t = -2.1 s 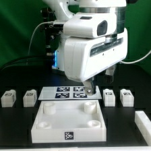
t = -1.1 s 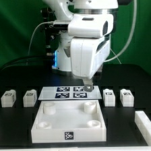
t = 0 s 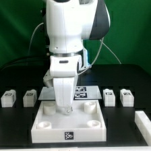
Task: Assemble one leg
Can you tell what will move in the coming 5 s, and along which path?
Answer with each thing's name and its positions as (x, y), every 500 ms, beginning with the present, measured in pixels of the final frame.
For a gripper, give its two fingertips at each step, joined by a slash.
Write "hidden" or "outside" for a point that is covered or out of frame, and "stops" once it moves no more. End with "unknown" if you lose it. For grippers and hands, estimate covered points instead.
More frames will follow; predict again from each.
white square tabletop: (69, 121) (68, 121) (65, 122) (70, 123) (92, 127) (106, 130) (108, 131) stops
gripper: (68, 112)/(71, 101) (69, 109)/(70, 104) (70, 107)/(70, 106) (70, 107)/(70, 106) (89, 112)/(89, 111) (104, 117)/(104, 116) (102, 120)/(101, 115) (103, 124)/(100, 112) (103, 124)/(100, 112) (108, 102)/(114, 93) (119, 96)/(138, 89)

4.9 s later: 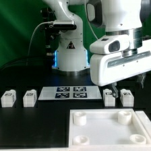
white table leg with tags: (127, 98) (127, 98) (127, 98) (127, 98) (127, 98) (127, 98) (127, 98) (130, 97) (131, 97) (130, 86) (127, 83)
gripper: (120, 96)/(137, 89) (125, 95)/(149, 92) (123, 92)/(147, 90) (117, 92)/(140, 91) (120, 93)/(142, 92) (123, 96)/(145, 96) (121, 100)/(142, 98) (127, 99)/(137, 98) (127, 99)/(137, 98) (124, 85)/(135, 83) (122, 78)/(134, 75)

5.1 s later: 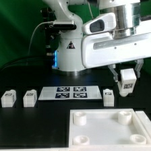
white table leg with tags: (127, 82) (127, 77) (132, 92) (138, 106) (139, 113) (139, 119) (140, 122) (137, 121) stops
gripper: (121, 79)/(133, 77) (118, 71)/(134, 69) (113, 82)/(128, 80) (131, 100)/(145, 97) (132, 109)/(147, 107) (131, 114)/(145, 111) (132, 117)/(147, 114) (131, 119)/(147, 116) (123, 121)/outside (123, 121)/outside (118, 114)/(149, 107)

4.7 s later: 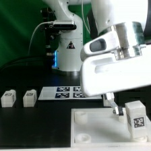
white table leg with tags: (137, 121) (137, 121) (138, 121) (139, 121) (140, 122) (141, 123) stops
gripper: (122, 114)/outside (119, 114)/(150, 105) (127, 121)/outside (132, 120)/(147, 115) (133, 118)/(148, 120) (139, 117)/(148, 123) (140, 117)/(149, 124) (128, 117)/outside (124, 122)/outside (132, 120)/(147, 122) (138, 119)/(142, 125)

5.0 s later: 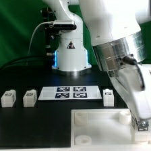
gripper: (138, 119)/(142, 125) (135, 115)/(150, 125) (130, 115)/outside (118, 125)/outside (128, 122)/(149, 122) (130, 120)/(139, 126) (137, 117)/(138, 125) (132, 114)/outside (125, 118)/outside (132, 119)/(148, 121) (135, 117)/(143, 123)

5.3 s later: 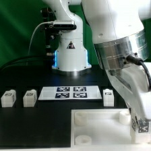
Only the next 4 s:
gripper: (136, 117)/(142, 123) (132, 116)/outside (128, 119)/outside (135, 119)/outside (132, 118)/(148, 120) (135, 115)/(143, 121) (138, 114)/(139, 121) (139, 113)/(136, 122) (146, 98)/(142, 114)

